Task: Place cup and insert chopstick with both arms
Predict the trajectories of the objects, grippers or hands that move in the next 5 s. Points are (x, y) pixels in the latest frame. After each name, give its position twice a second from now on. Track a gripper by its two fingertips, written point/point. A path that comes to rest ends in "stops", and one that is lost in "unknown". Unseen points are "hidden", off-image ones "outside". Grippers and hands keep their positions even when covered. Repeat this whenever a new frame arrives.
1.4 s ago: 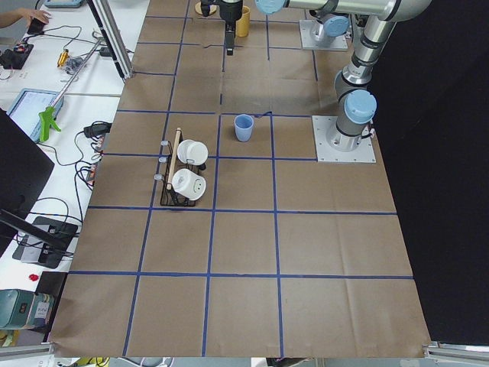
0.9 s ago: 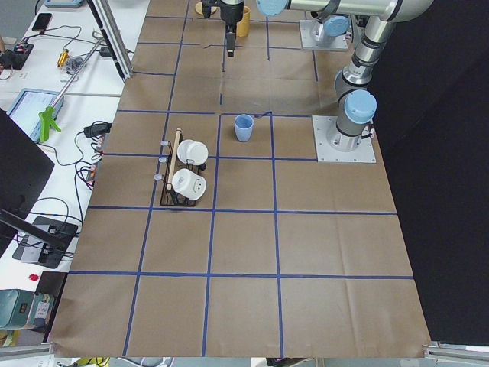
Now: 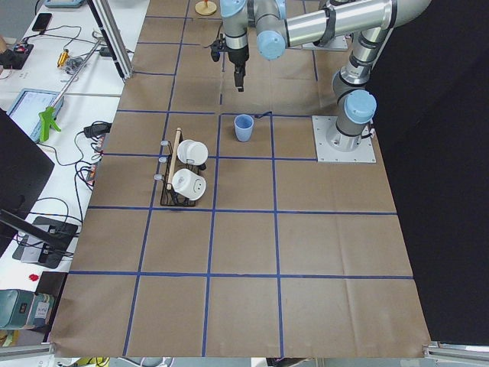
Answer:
light blue cup: (244, 128) (244, 128) (236, 118) (229, 107) (221, 96) (215, 74) (216, 69) (219, 69) stops
right gripper: (241, 92)/(240, 87) (243, 111)/(243, 106) (236, 104)/(236, 100) (228, 96)/(228, 92) (220, 88)/(220, 85) (214, 66)/(214, 63) (215, 61)/(215, 58) (218, 62)/(218, 59) (217, 62)/(217, 58) (219, 60)/(219, 56) (223, 58)/(223, 54)

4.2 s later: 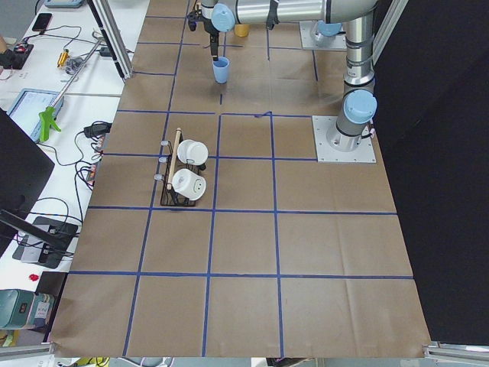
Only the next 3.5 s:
pink chopstick: hidden hidden hidden (209, 39) (211, 49) (212, 58) stops
right gripper: (215, 61)/(215, 57) (220, 59)/(220, 55) (225, 57)/(225, 53) stops
left gripper: outside outside outside (193, 24)/(193, 22) (196, 35)/(196, 32) (196, 42)/(196, 38) outside outside

